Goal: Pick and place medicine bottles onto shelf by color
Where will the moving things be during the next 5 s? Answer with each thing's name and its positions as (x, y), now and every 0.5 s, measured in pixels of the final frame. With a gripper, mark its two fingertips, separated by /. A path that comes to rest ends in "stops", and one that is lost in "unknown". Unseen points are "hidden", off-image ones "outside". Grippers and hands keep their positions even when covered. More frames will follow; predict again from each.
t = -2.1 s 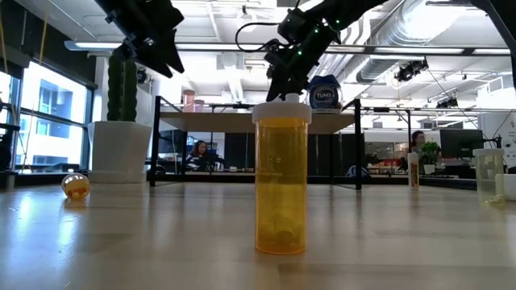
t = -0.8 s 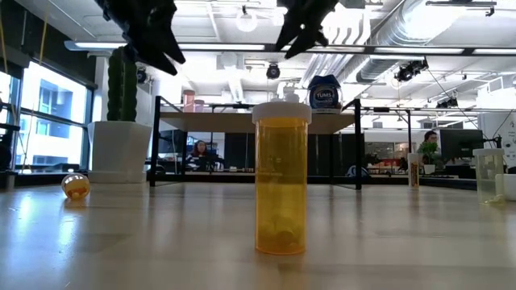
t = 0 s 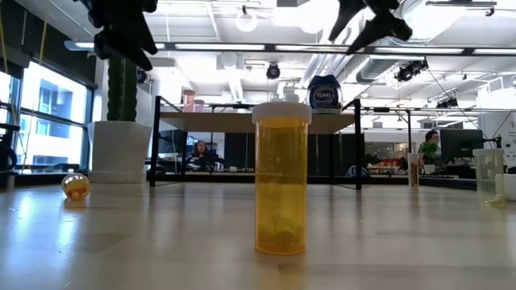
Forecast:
small orange pill bottle: (76, 186) (76, 186) (76, 186) (76, 186) (76, 186) (65, 187) (65, 182) (97, 161) (129, 140) (175, 100) (240, 27)
robot's left gripper: (150, 69)/(154, 55) (121, 81)/(132, 66) (97, 101)/(117, 87) (71, 124)/(101, 112) (60, 160)/(98, 150) (54, 189)/(94, 183) (27, 190)/(63, 190) (24, 190)/(41, 191) (46, 186)/(57, 187) (165, 109)/(172, 103) (244, 36)/(247, 25)
robot's right gripper: (331, 43)/(346, 56) (343, 54)/(359, 65) (338, 42)/(350, 51) (340, 46)/(349, 51) (342, 52)/(349, 56) (341, 52)/(348, 56) (341, 52)/(348, 56) (340, 51)/(348, 56) (338, 47)/(346, 56) outside/(316, 16) outside

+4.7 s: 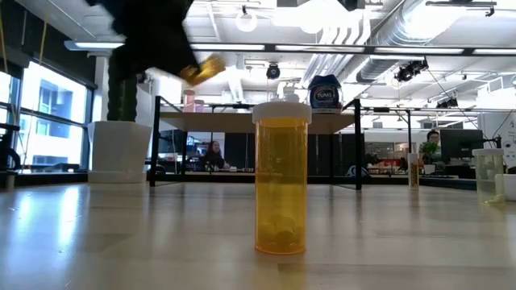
small orange pill bottle: (204, 69) (258, 6) hidden hidden (275, 1) (274, 1) (272, 2) (274, 1) (274, 1) (275, 4) (277, 9)
robot's left gripper: (197, 81)/(203, 73) (260, 14)/(262, 2) outside outside outside (276, 3)/outside (275, 5)/outside outside outside (275, 1)/outside (272, 10)/outside

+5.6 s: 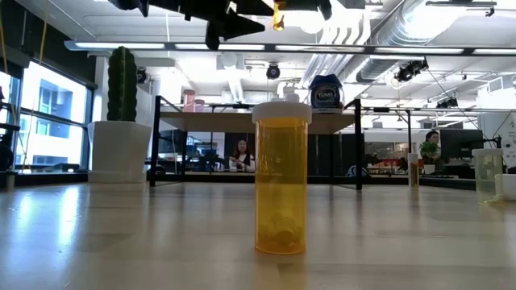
small orange pill bottle: (279, 14) (283, 25) (269, 29) (262, 53) (272, 67) (265, 84) (264, 91) (265, 96) stops
robot's left gripper: (264, 28)/(273, 15) (243, 29)/(251, 19) (207, 14)/(214, 3) (190, 11)/(198, 1) stops
robot's right gripper: (275, 3)/(278, 9) (281, 17)/(284, 23) (263, 20)/(267, 25) (254, 42)/(259, 46) (267, 58)/(275, 61) (258, 77)/(267, 80) (259, 87)/(268, 89) (262, 93)/(271, 94) stops

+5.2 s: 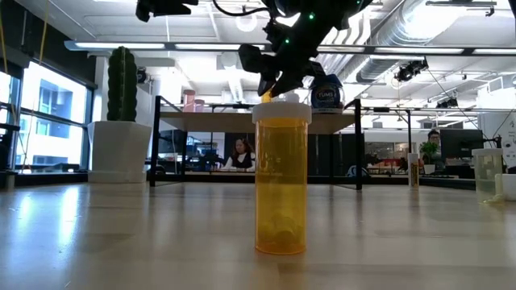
robot's left gripper: (191, 12)/(198, 4) (191, 12)/(198, 4) (191, 12)/(198, 5) (191, 12)/(198, 4) (191, 12)/(198, 5) (191, 15)/(197, 8) (194, 15)/(199, 6) (191, 14)/(196, 4) (194, 7)/outside outside outside
robot's right gripper: (260, 95)/(269, 97) (261, 99)/(271, 101) (259, 99)/(273, 102) (255, 94)/(271, 98) (258, 75)/(273, 80) (265, 41)/(279, 51) (298, 30)/(311, 39) (339, 41)/(351, 50) (397, 47)/(403, 56) (454, 74)/(453, 84) (475, 112)/(485, 118)

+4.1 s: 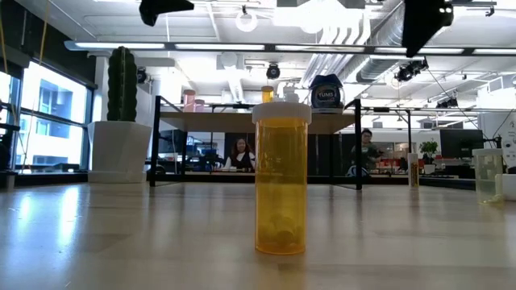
pale yellow pill bottle: (489, 176) (489, 176) (489, 176) (489, 176) (489, 176) (467, 158) (410, 115) (353, 72) (297, 39) (259, 36) (248, 29)
robot's left gripper: (194, 7)/outside outside outside outside outside outside (191, 4)/outside (195, 23)/(196, 7) (202, 35)/(202, 22) (221, 37)/(221, 23) (241, 44)/(241, 29)
robot's right gripper: (405, 49)/(410, 58) (462, 81)/(462, 90) (480, 118)/(491, 124) (480, 152)/(495, 156) (475, 162)/(489, 166) (479, 160)/(487, 162) (427, 103)/(434, 110) (352, 48)/(358, 57) (297, 28)/(302, 38) (260, 24)/(266, 33) (249, 16)/(255, 27)

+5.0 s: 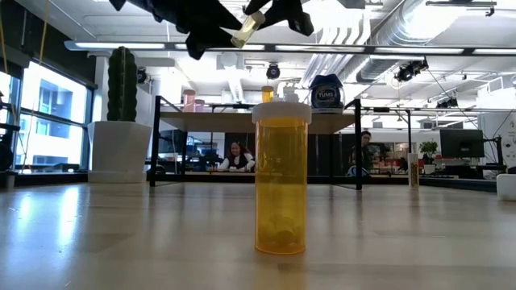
pale yellow pill bottle: (248, 29) (247, 27) (245, 26) (242, 23) (234, 16) (226, 9) (227, 7) (230, 7) (232, 9) (232, 10) (233, 13)
robot's left gripper: (241, 44)/(241, 29) (245, 41)/(245, 31) (245, 39)/(245, 33) (244, 41)/(244, 35) (230, 36)/(231, 32) (229, 20)/(232, 15) (227, 13)/(230, 9) (235, 19)/(239, 16) (235, 19)/(238, 15) (235, 20)/(238, 17) (234, 26)/(240, 21)
robot's right gripper: (249, 16)/(255, 27) (247, 13)/(252, 24) (246, 11)/(251, 22) (233, 0)/(242, 21) outside/(236, 10) outside outside outside outside/(232, 1) outside/(232, 4) (228, 0)/(232, 6)

